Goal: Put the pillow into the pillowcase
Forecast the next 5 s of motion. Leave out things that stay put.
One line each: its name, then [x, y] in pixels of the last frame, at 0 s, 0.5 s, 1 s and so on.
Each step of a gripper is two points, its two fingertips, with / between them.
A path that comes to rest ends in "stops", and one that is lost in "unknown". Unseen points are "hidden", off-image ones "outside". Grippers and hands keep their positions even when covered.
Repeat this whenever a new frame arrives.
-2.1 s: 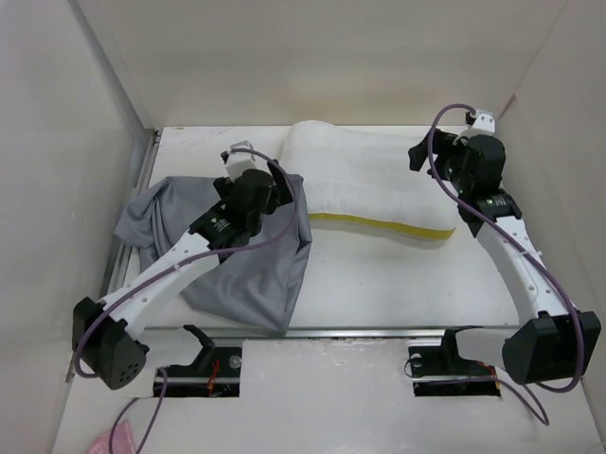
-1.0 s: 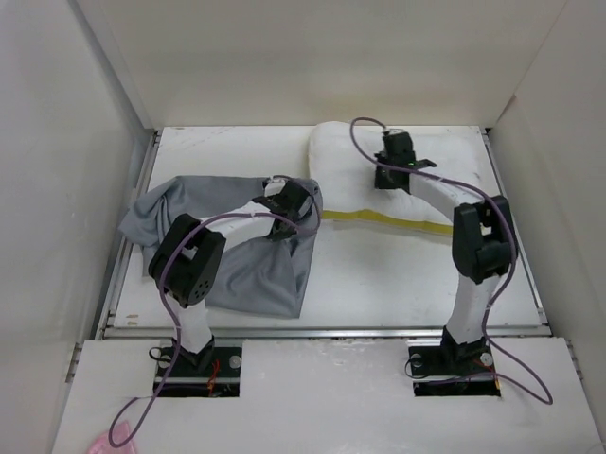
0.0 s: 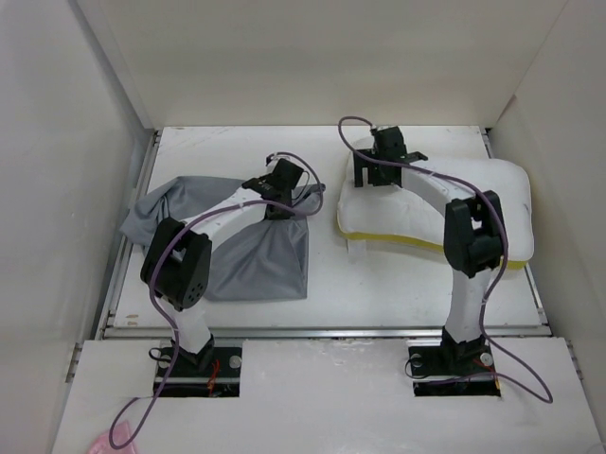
white pillow with yellow trim: [434, 205] [434, 209] [437, 222] [433, 238] [420, 250] [422, 248] [419, 247] [395, 240] [375, 206] [371, 188] [372, 204]
robot's left gripper: [279, 215]/[281, 215] [283, 202]/[286, 202] [282, 206]/[286, 206] [275, 219]/[285, 220] [278, 206]/[288, 206] [273, 221]/[297, 224] [282, 213]/[284, 213] [283, 213]/[286, 213] [289, 221]/[291, 221] [295, 228]/[297, 229] [288, 206]/[290, 206]
robot's right gripper: [358, 182]/[386, 180] [377, 185]/[377, 185] [379, 219]/[379, 219] [381, 227]/[381, 227] [360, 246]/[360, 246] [363, 242]/[363, 242] [359, 244]/[359, 244] [333, 243]/[333, 243] [316, 182]/[316, 182] [313, 168]/[313, 168] [313, 198]/[313, 198]

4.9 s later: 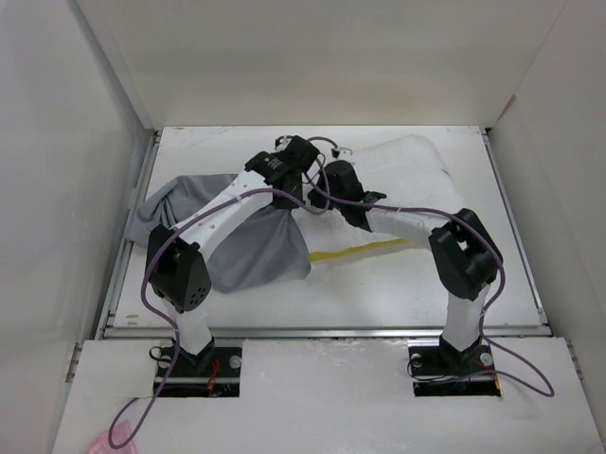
white pillow with yellow trim: [371, 201] [374, 215] [385, 227] [387, 241] [348, 217] [348, 209] [352, 208] [352, 209] [352, 210] [357, 205] [357, 204]
grey pillowcase: [223, 228] [222, 225] [221, 228] [219, 229] [210, 223] [208, 218] [212, 212] [212, 212] stops
robot's left gripper: [288, 207]/[290, 207] [290, 193]/[293, 192] [280, 200]/[282, 199] [277, 197]/[279, 197] [280, 214]/[283, 214] [259, 220]/[285, 218] [245, 246]/[273, 241] [239, 259]/[264, 251] [243, 258]/[262, 252] [240, 248]/[253, 244] [256, 238]/[265, 236]
robot's right gripper: [310, 194]/[310, 194] [310, 207]/[310, 207] [316, 214]/[316, 214] [321, 248]/[321, 248] [289, 200]/[289, 200] [279, 199]/[304, 187] [302, 255]/[319, 228] [288, 258]/[302, 230] [295, 230]/[295, 230] [303, 225]/[303, 224] [303, 222]/[303, 222]

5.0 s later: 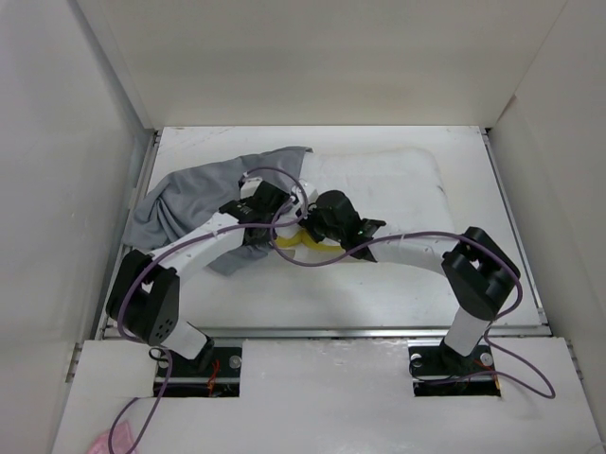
white pillow with yellow trim: [357, 204] [359, 203] [360, 201] [359, 196] [358, 192] [354, 193] [349, 195] [347, 196] [347, 196] [346, 197] [344, 201]
grey pillowcase: [214, 207] [214, 206] [215, 204] [217, 201] [218, 198] [218, 204] [219, 211] [220, 216] stops
robot's left gripper: [256, 238]/[265, 236] [254, 243]/[270, 241] [262, 238]/[274, 237] [265, 224]/[267, 224] [273, 224]/[276, 223] [293, 238]/[295, 238] [287, 245]/[322, 248] [288, 194]/[324, 192] [262, 179]/[291, 177] [262, 160]/[292, 160] [277, 170]/[281, 170]
robot's right gripper: [303, 222]/[303, 222] [305, 221]/[305, 221] [309, 221]/[309, 221] [311, 220]/[311, 220] [297, 191]/[298, 191] [290, 188]/[290, 188] [282, 205]/[296, 205] [318, 172]/[342, 171] [341, 171]/[366, 166] [330, 161]/[355, 151] [331, 164]/[331, 164]

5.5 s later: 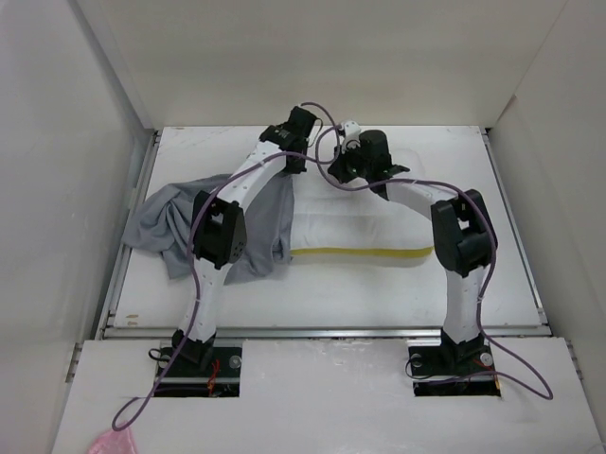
white pillow with yellow trim: [343, 204] [351, 232] [355, 240] [356, 242] [356, 242] [356, 242] [356, 240] [362, 242] [358, 240] [333, 226] [328, 206]
grey pillowcase: [219, 223] [230, 232] [256, 204] [260, 200] [260, 201] [260, 200] [261, 199] [265, 197] [263, 197] [234, 206] [225, 199]
robot's left gripper: [292, 172]/[294, 172] [314, 182]/[316, 182] [345, 182]/[347, 183] [327, 188]/[359, 199] [264, 220]/[303, 216] [253, 296]/[285, 284] [257, 272]/[289, 260] [265, 256]/[277, 252] [293, 249]/[295, 249] [304, 255]/[308, 255] [292, 265]/[333, 263]
robot's right gripper: [327, 171]/[327, 171] [332, 193]/[332, 193] [334, 191]/[334, 191] [346, 190]/[360, 188] [321, 220]/[346, 202] [309, 281]/[329, 256] [322, 254]/[322, 254] [329, 256]/[329, 256] [316, 244]/[317, 244] [296, 215]/[296, 214] [300, 202]/[328, 195]

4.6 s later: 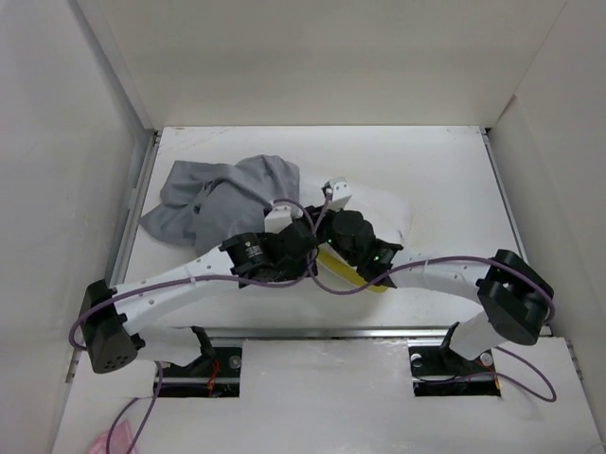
white pillow with yellow trim: [327, 223] [327, 205] [327, 203] [327, 203] [321, 206] [334, 211] [342, 234] [348, 255] [351, 257] [355, 245] [355, 248]
grey pillowcase: [227, 208] [226, 200] [228, 207] [228, 207] [223, 210] [236, 200] [260, 221] [277, 239] [275, 227] [283, 209] [281, 212]
robot's left gripper: [278, 271]/[312, 267] [286, 253]/[327, 249] [263, 177]/[297, 170] [286, 170]/[298, 171] [289, 168]/[290, 168] [336, 159]/[338, 159] [377, 196]/[379, 198] [346, 207]/[348, 207] [346, 163]/[349, 163] [385, 199]/[387, 200] [347, 206]/[382, 218]
robot's right gripper: [292, 219]/[310, 213] [319, 187]/[348, 185] [369, 158]/[397, 161] [352, 148]/[378, 142] [329, 170]/[330, 169] [335, 167]/[335, 167] [342, 201]/[342, 201] [377, 205]/[377, 205] [378, 211]/[379, 211] [376, 197]/[376, 197] [380, 198]/[404, 204]

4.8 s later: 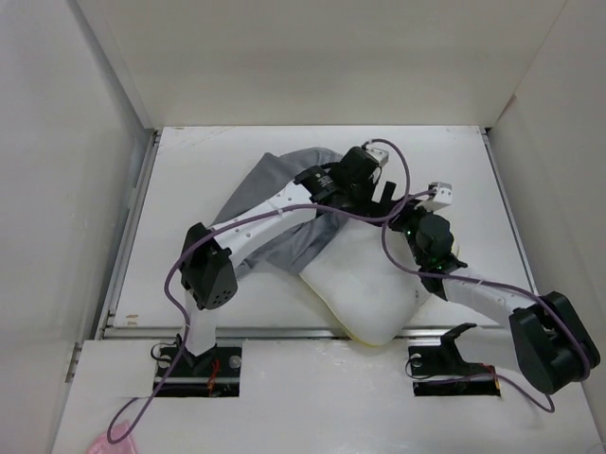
white pillow with yellow trim: [355, 248] [354, 249] [354, 249] [354, 248] [354, 247] [356, 246] [354, 242] [337, 228] [311, 209] [305, 205] [305, 205]
grey pillowcase: [282, 211] [280, 213] [279, 214] [279, 214] [279, 214] [282, 211] [280, 211] [256, 219] [242, 206] [239, 201] [239, 201]
robot's left gripper: [351, 209]/[384, 222] [296, 233]/[333, 236] [272, 288]/[303, 285] [273, 278]/[302, 274] [276, 268]/[297, 265] [282, 254]/[304, 255] [304, 255]/[306, 255] [318, 282]/[320, 283] [306, 293]/[331, 303] [273, 202]/[312, 197] [280, 160]/[311, 164]
robot's right gripper: [381, 198]/[394, 201] [371, 211]/[402, 212] [325, 297]/[351, 276] [337, 274]/[337, 274] [336, 269]/[336, 269] [338, 268]/[338, 268] [337, 259]/[337, 259] [323, 217]/[323, 217] [299, 228]/[325, 225] [349, 192]/[379, 194] [360, 177]/[389, 173]

